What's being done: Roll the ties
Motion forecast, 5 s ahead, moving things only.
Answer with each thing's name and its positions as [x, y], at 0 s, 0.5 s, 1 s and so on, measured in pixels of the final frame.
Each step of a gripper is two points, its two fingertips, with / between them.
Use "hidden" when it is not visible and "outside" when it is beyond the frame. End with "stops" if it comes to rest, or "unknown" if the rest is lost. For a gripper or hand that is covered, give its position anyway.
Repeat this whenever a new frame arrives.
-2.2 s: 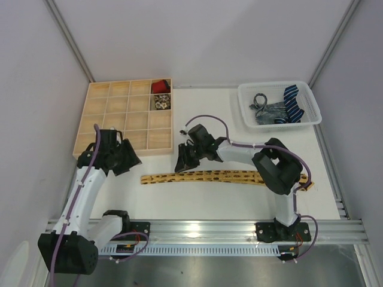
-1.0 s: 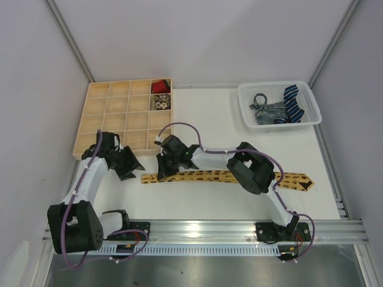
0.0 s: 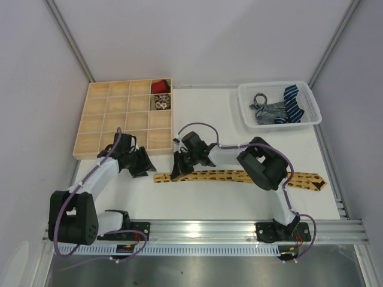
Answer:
robot's left gripper: [147, 174]/[155, 170] [151, 181]/[159, 177] [154, 180]/[159, 177] [157, 180]/[160, 178] [157, 181]/[157, 180] [155, 182]/[155, 182] [154, 182]/[154, 182] [162, 174]/[162, 174] [167, 176]/[167, 176] stops

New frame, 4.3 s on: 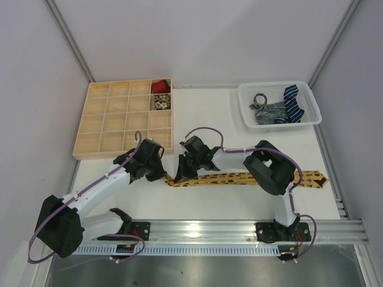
robot's left gripper: [165, 176]/[165, 176] [165, 176]/[165, 176] [168, 176]/[168, 176] [175, 177]/[175, 177] [176, 176]/[176, 176] [180, 179]/[180, 179] [182, 179]/[182, 179] [184, 178]/[184, 178] [185, 180]/[185, 180] stops
robot's right gripper: [175, 182]/[175, 182] [176, 181]/[176, 181] [174, 182]/[174, 182] [175, 181]/[175, 181] [183, 179]/[183, 179] [185, 184]/[185, 184] [187, 184]/[187, 184] [190, 181]/[190, 181] [188, 186]/[192, 187] [184, 184]/[188, 184] [185, 182]/[190, 182]

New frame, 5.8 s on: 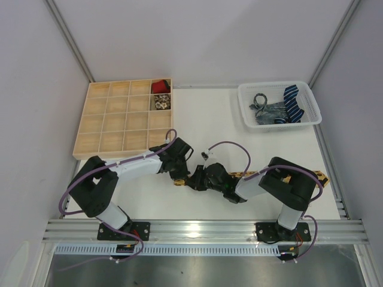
robot's left gripper: [187, 178]/[187, 178] [185, 178]/[189, 177] [182, 176]/[193, 173] [181, 176]/[181, 176] [181, 175]/[181, 175] [181, 177]/[181, 177] [182, 177]/[182, 177] [182, 177]/[182, 177] [181, 178]/[181, 178] stops
robot's right gripper: [186, 181]/[187, 181] [187, 181]/[187, 181] [188, 180]/[188, 180] [190, 179]/[190, 179] [190, 179]/[190, 179] [190, 178]/[190, 178] [191, 166]/[194, 166] [185, 173]/[185, 173] [186, 177]/[186, 177] [190, 181]/[190, 181] [191, 178]/[191, 178]

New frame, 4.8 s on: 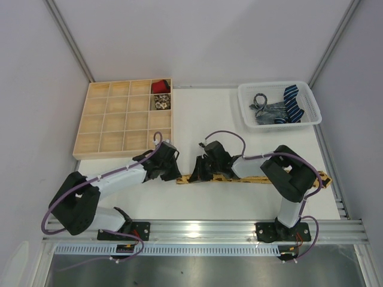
robot's left gripper: [178, 177]/[180, 176] [179, 178]/[181, 177] [178, 178]/[181, 177] [179, 177]/[181, 177] [172, 174]/[183, 171] [175, 179]/[186, 177] [180, 175]/[190, 173] [183, 175]/[187, 174] [184, 176]/[184, 176] [178, 180]/[178, 180] [176, 181]/[176, 181]
robot's right gripper: [190, 180]/[190, 180] [190, 178]/[190, 178] [188, 175]/[188, 175] [191, 176]/[191, 176] [191, 175]/[191, 175] [193, 175]/[193, 175] [194, 174]/[194, 174] [194, 174]/[194, 174] [192, 175]/[192, 175] [192, 177]/[192, 177] [188, 178]/[188, 178]

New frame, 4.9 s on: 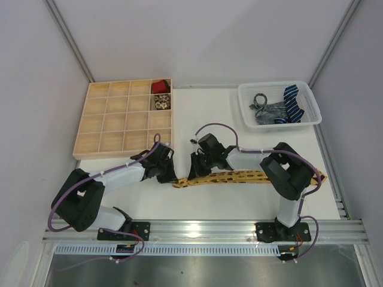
robot's left gripper: [177, 181]/[177, 181] [175, 181]/[175, 181] [175, 179]/[175, 179] [183, 175]/[183, 175] [187, 176]/[187, 176] [187, 176]/[187, 176] [189, 176]/[189, 176] [189, 177]/[191, 177] [189, 177]/[198, 175] [188, 180]/[200, 178] [191, 181]/[203, 180]
robot's right gripper: [189, 179]/[189, 179] [185, 180]/[185, 180] [184, 182]/[184, 182] [182, 182]/[182, 182] [185, 182]/[185, 182] [191, 174]/[191, 174] [194, 179]/[194, 179] [195, 178]/[195, 178] [200, 176]/[200, 176] [197, 175]/[201, 176] [194, 176]/[198, 178]

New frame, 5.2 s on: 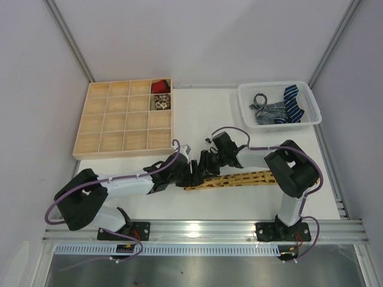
robot's left gripper: [191, 181]/[203, 181] [191, 183]/[203, 183] [190, 177]/[197, 177] [191, 185]/[191, 185] [190, 190]/[190, 190] [193, 190]/[193, 190] [193, 190]/[193, 190] [189, 189]/[196, 188] [179, 189]/[190, 187] [181, 189]/[191, 186] [186, 188]/[194, 185]
robot's right gripper: [194, 178]/[197, 179] [196, 183]/[196, 183] [195, 185]/[195, 185] [195, 185]/[195, 185] [195, 184]/[195, 184] [196, 178]/[198, 178] [196, 186]/[196, 186] [195, 187]/[195, 187] [197, 185]/[197, 185] stops

